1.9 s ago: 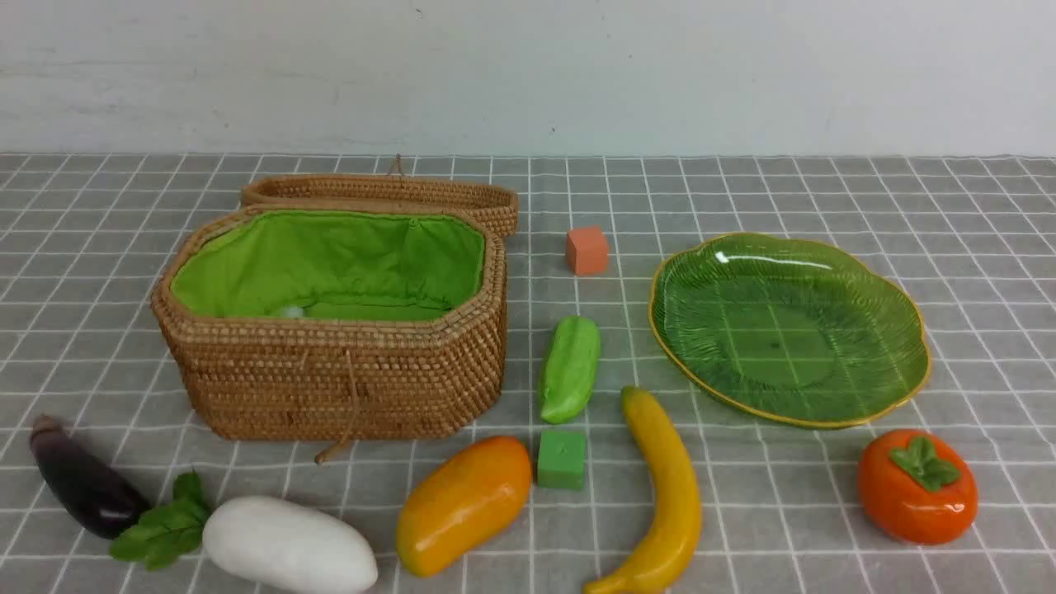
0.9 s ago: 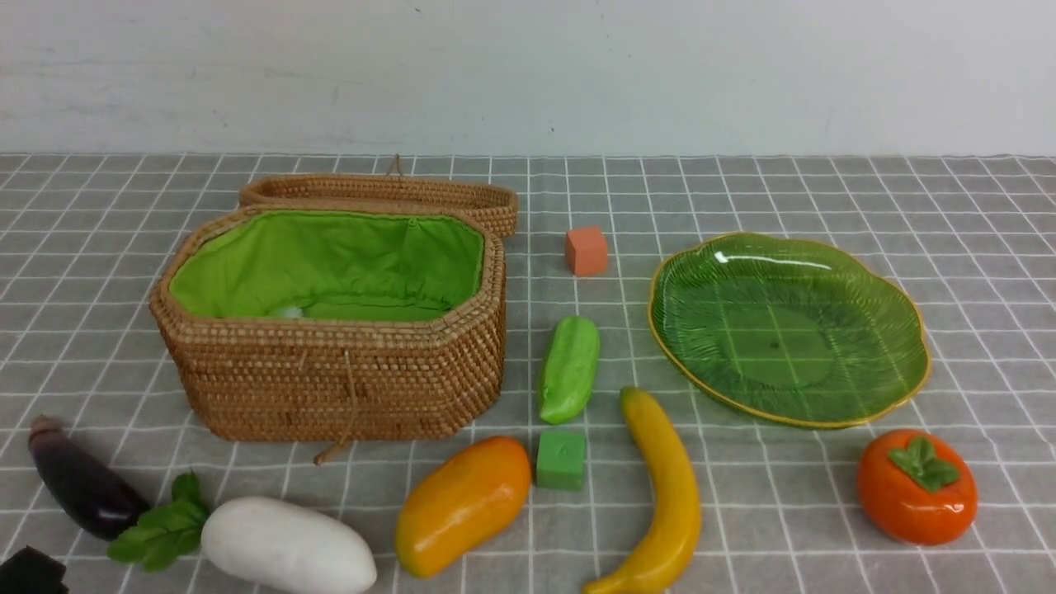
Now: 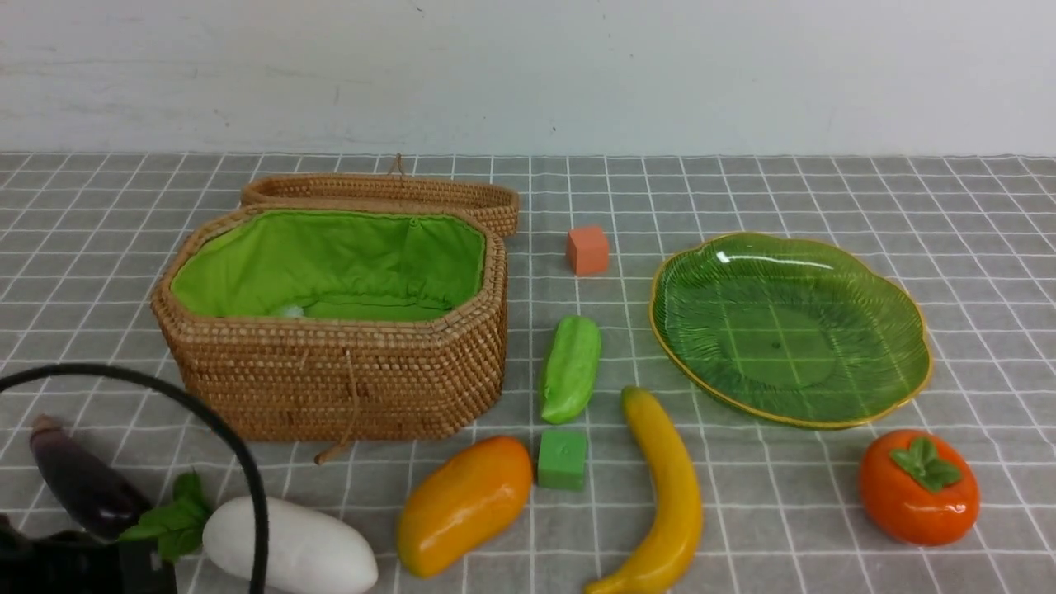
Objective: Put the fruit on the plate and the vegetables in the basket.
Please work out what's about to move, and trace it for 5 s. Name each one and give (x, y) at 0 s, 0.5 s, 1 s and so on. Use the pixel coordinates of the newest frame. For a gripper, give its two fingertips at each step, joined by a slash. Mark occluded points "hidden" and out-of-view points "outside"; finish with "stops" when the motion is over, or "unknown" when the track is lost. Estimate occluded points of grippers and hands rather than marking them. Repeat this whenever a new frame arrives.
purple eggplant: (87, 482) (87, 482) (85, 484) (81, 488) (94, 312) (238, 192) (327, 262) (343, 314) stops
white radish with leaves: (261, 540) (261, 540) (261, 540) (261, 540) (261, 540) (261, 540) (261, 540) (261, 540) (261, 545) (256, 553) (287, 234)
robot's left gripper: (161, 592)/(161, 592) (127, 495)/(127, 495) (41, 494)/(70, 471) (34, 519)/(104, 464) outside/(38, 425) (274, 148)/(305, 193) (310, 204)/(340, 270) (320, 362)/(321, 364) (305, 502)/outside (306, 525)/outside (319, 187)/(345, 260)
robot's right gripper: outside outside outside outside (1054, 415)/outside (1048, 402)/(1052, 398) (1047, 404)/(1052, 399) outside outside outside outside

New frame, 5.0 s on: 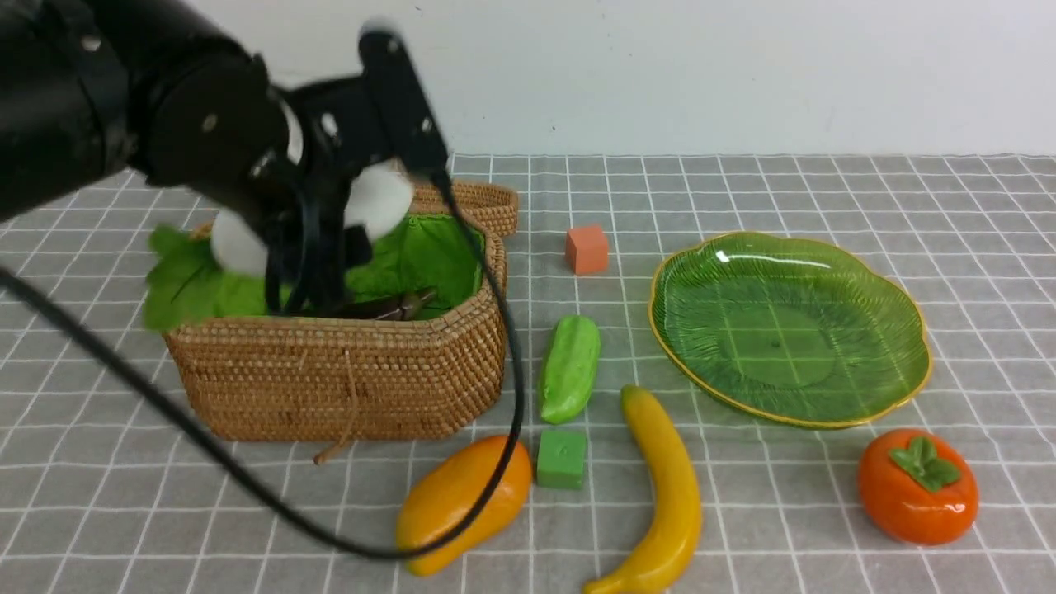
white radish with leaves: (287, 234) (350, 269) (380, 323) hidden (380, 323) hidden (380, 323) (380, 323) (380, 323) hidden (380, 323)
orange mango: (464, 503) (464, 503) (464, 503) (464, 503) (465, 497) (570, 415) (739, 335) (832, 328) (855, 366) (823, 335) (827, 337)
robot's left gripper: (319, 187)/(345, 260) (339, 180)/(376, 260) (383, 374)/(401, 392) (413, 447)/(479, 511) (419, 484)/(475, 541) (443, 467)/(498, 518) (764, 306)/(823, 345) (776, 311)/(848, 359) (662, 314)/(703, 332) (562, 313)/(629, 348) (546, 349)/(606, 382)

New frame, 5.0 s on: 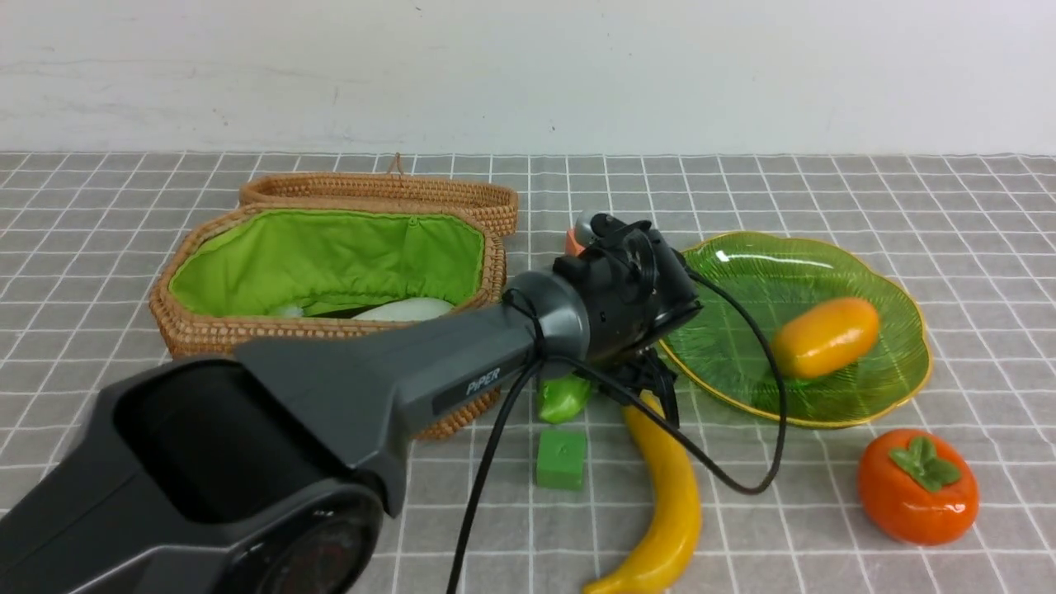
orange mango: (827, 337) (832, 342) (837, 347) (843, 355) stops
green cucumber: (569, 368) (494, 284) (418, 201) (330, 198) (328, 297) stops
yellow banana: (665, 497) (665, 497) (665, 497) (665, 497) (665, 497) (665, 497) (665, 497) (667, 502) (763, 298) (768, 321) (764, 334)
robot's left gripper: (546, 349)/(606, 382) (551, 360)/(596, 382) (580, 212)/(638, 246) (359, 185)/(373, 236) (317, 208)/(359, 272) (384, 143)/(384, 143) (176, 496)/(176, 496) (152, 547)/(152, 547) (162, 538)/(162, 538) (184, 560)/(184, 560) (199, 580)/(199, 580)
robot's right gripper: outside outside outside outside outside (913, 363)/(927, 362) (693, 482)/(734, 475) (646, 519)/(688, 514) (735, 276)/(775, 283) (747, 284)/(815, 305) (988, 350)/(1021, 354)

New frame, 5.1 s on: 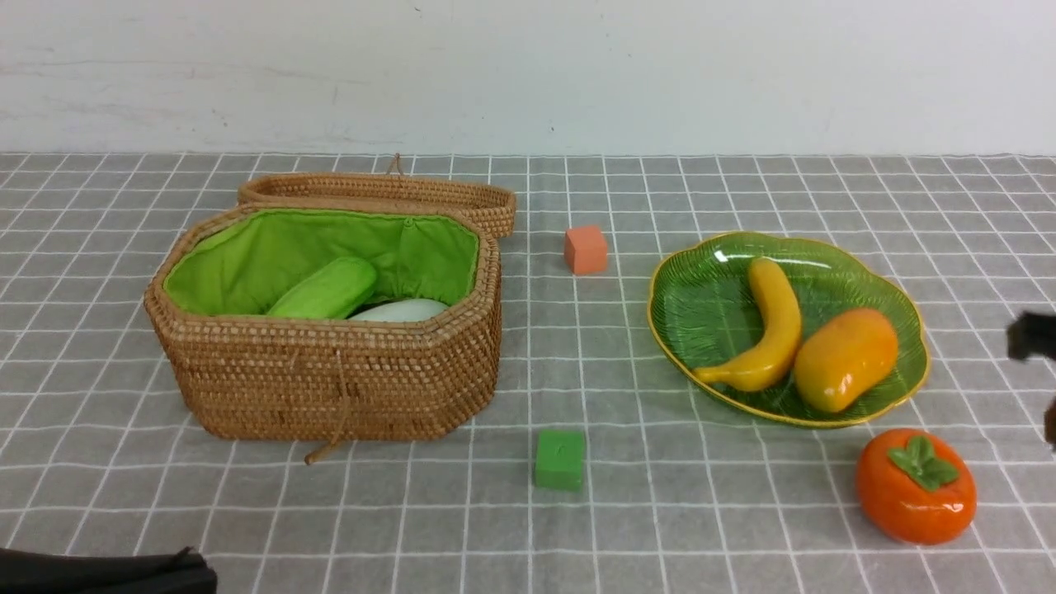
orange-red persimmon: (917, 487) (917, 487) (898, 488) (878, 490) (853, 327) (734, 294) (739, 288) stops
robot's left gripper: (201, 586)/(201, 586) outside outside outside outside (213, 549)/(214, 551) (105, 549)/(106, 551) outside outside stops
robot's right gripper: (1043, 421)/outside (900, 463)/(983, 502) (881, 477)/(952, 508) (861, 488)/(918, 508) (832, 317)/(892, 330) (723, 278)/(790, 283) (889, 301)/(912, 300) outside outside outside outside

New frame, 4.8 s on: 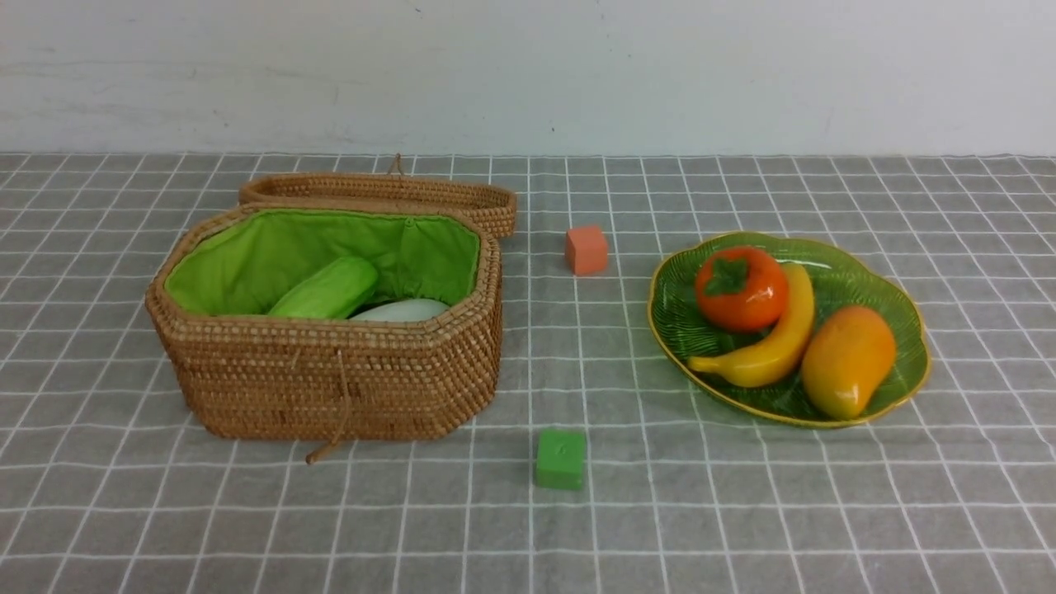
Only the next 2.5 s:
robot's left gripper: outside outside (60, 529)/(68, 532) outside stops

